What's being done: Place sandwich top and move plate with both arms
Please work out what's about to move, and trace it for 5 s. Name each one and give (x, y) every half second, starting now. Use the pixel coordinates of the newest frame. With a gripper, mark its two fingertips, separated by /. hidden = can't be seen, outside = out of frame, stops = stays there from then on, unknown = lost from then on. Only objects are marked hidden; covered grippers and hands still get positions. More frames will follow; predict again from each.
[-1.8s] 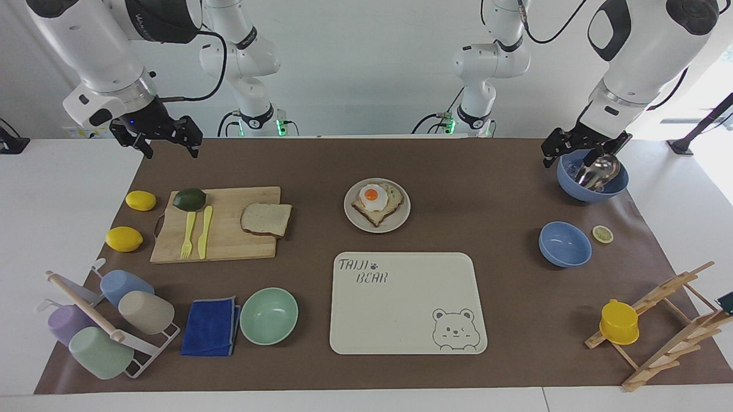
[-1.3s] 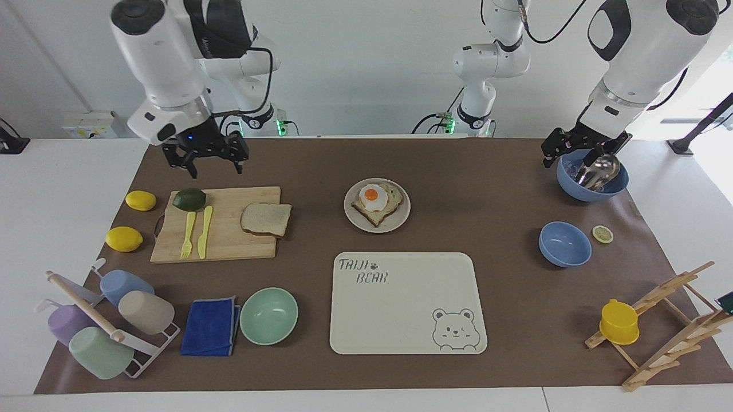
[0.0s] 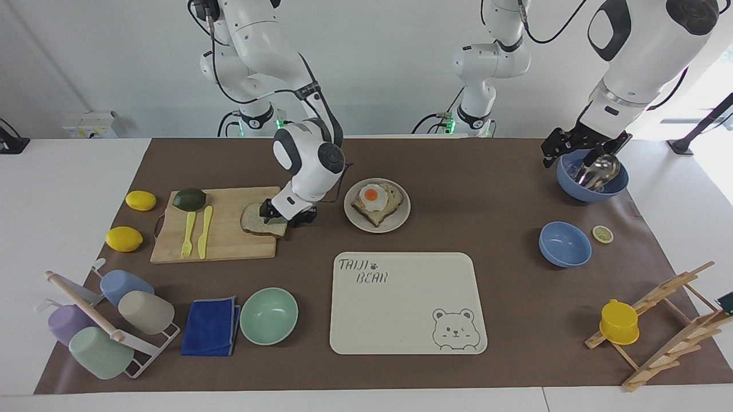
plain bread slice: (263, 219) (272, 217) (315, 210) (353, 200) (363, 199) (370, 200) stops
robot's left gripper: (549, 164)/(587, 162) (549, 164)/(587, 162) (549, 164)/(587, 162) (549, 164)/(587, 162) (546, 163)/(584, 161) (546, 160)/(585, 158) (534, 161)/(572, 160) (444, 186)/(476, 186) (411, 203)/(439, 204) (409, 205)/(431, 206) (404, 206)/(422, 207)
robot's right gripper: (266, 221)/(294, 225) (272, 223)/(284, 225) (328, 205)/(332, 205) (364, 201)/(367, 201) (378, 194)/(382, 194) (379, 195)/(389, 195) (348, 186)/(381, 187) (260, 172)/(297, 176) (188, 158)/(228, 159) (183, 163)/(224, 163) (181, 166)/(221, 164)

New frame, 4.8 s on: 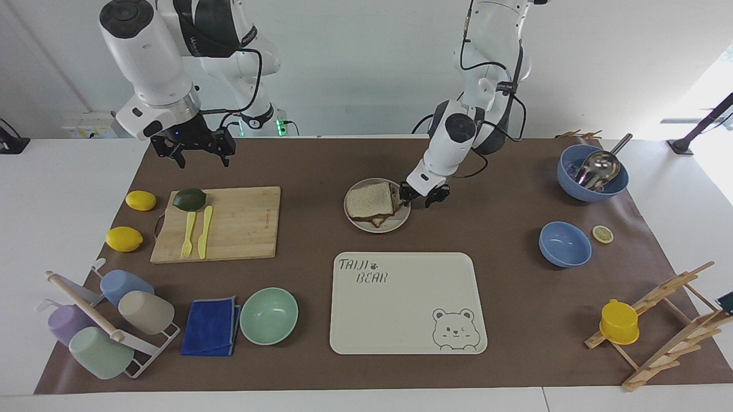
plain bread slice: (370, 201) (370, 202) (371, 205) (377, 215) (407, 249) (414, 300) (410, 303) stops
round beige plate: (377, 206) (377, 206) (379, 208) (387, 218) (415, 251) (422, 301) (416, 303) stops
bread slice with fried egg: (377, 204) (377, 204) (378, 207) (386, 217) (415, 251) (421, 301) (416, 303) stops
robot's left gripper: (406, 205)/(426, 206) (405, 208)/(420, 208) (407, 206)/(409, 207) (417, 209)/(418, 209) (452, 246)/(454, 246) (457, 294)/(458, 294) (450, 294)/(452, 294) (467, 290)/(488, 287) (529, 233)/(563, 229) (548, 169)/(584, 164) (532, 171)/(567, 167)
robot's right gripper: (184, 165)/(225, 164) (175, 165)/(216, 163) (168, 164)/(209, 162) (163, 164)/(204, 162) (161, 164)/(201, 162) (157, 159)/(199, 157) stops

